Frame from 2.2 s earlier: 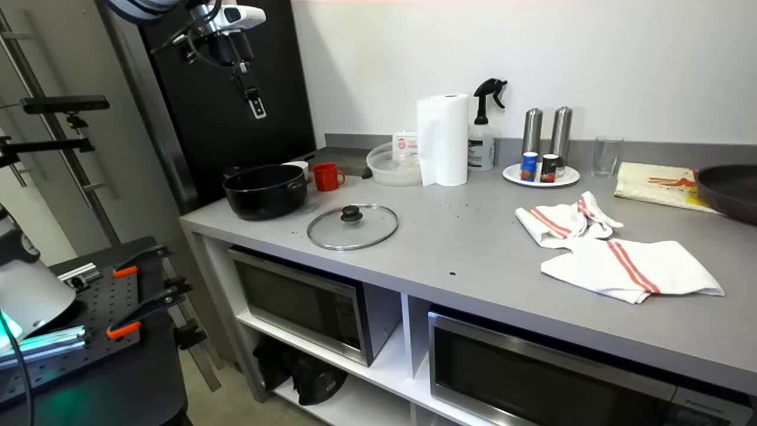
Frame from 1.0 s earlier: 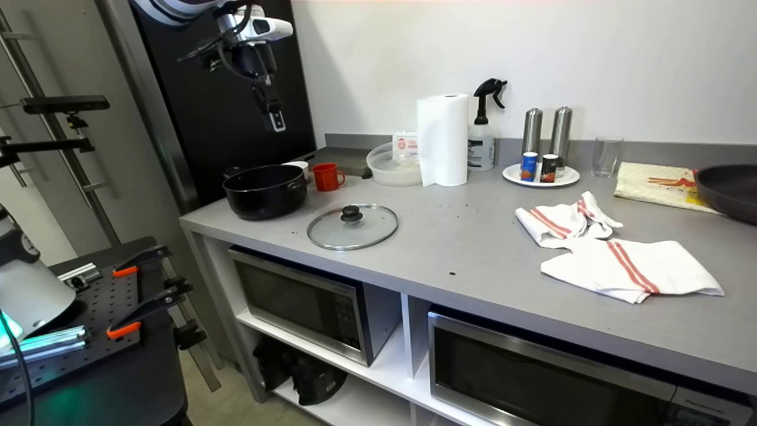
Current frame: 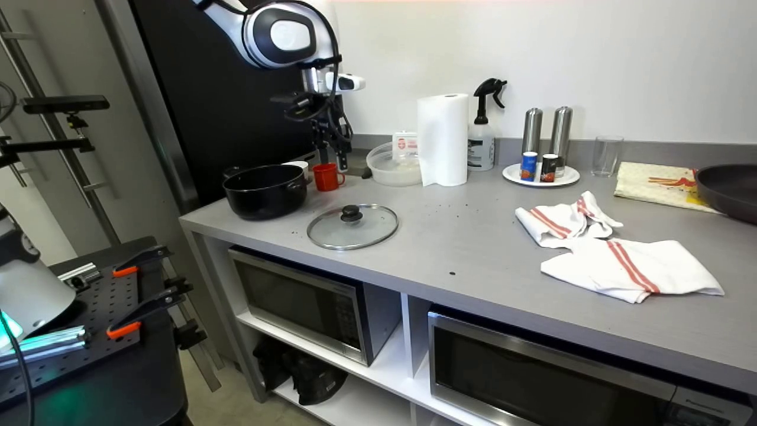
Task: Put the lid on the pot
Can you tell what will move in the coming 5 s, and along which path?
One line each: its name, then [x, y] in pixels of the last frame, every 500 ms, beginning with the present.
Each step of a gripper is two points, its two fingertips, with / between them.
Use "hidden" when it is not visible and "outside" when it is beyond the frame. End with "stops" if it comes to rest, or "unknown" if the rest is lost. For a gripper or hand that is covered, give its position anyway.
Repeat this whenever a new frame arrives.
glass lid with black knob: [352, 226] [352, 226] [352, 226] [352, 226] [352, 226] [352, 226] [352, 224] [352, 217] [354, 196] [355, 174] [346, 163]
gripper: [343, 172]/[326, 165] [357, 190]/[340, 181] [365, 202]/[347, 193] [366, 213]/[348, 203] [361, 216]/[351, 210] [360, 216]/[351, 211] [360, 216]/[351, 210] [360, 208]/[351, 203] [362, 186]/[353, 182] [362, 162]/[352, 160] [355, 146]/[344, 147]

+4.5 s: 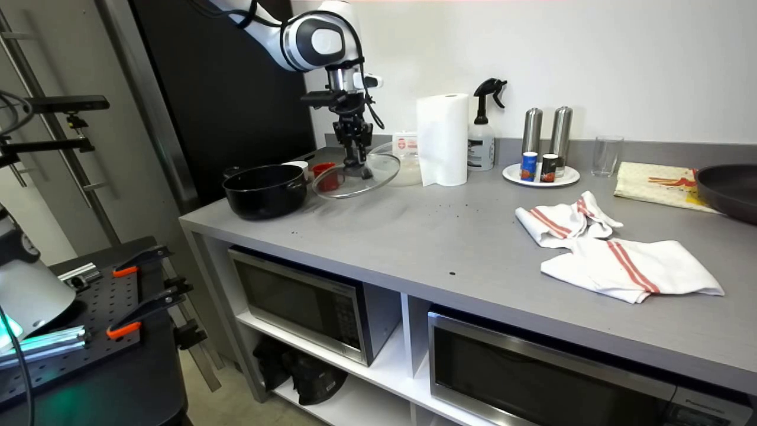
glass lid with black knob: [356, 175] [346, 163] [331, 155] [309, 158] [284, 164] [273, 167] [265, 168] stops
gripper: [362, 164]/[352, 162] [356, 147]/[345, 147] [338, 141]/[327, 142] [317, 143]/[305, 144] [294, 150]/[282, 151] [277, 152]/[265, 153] [271, 153]/[258, 154] stops

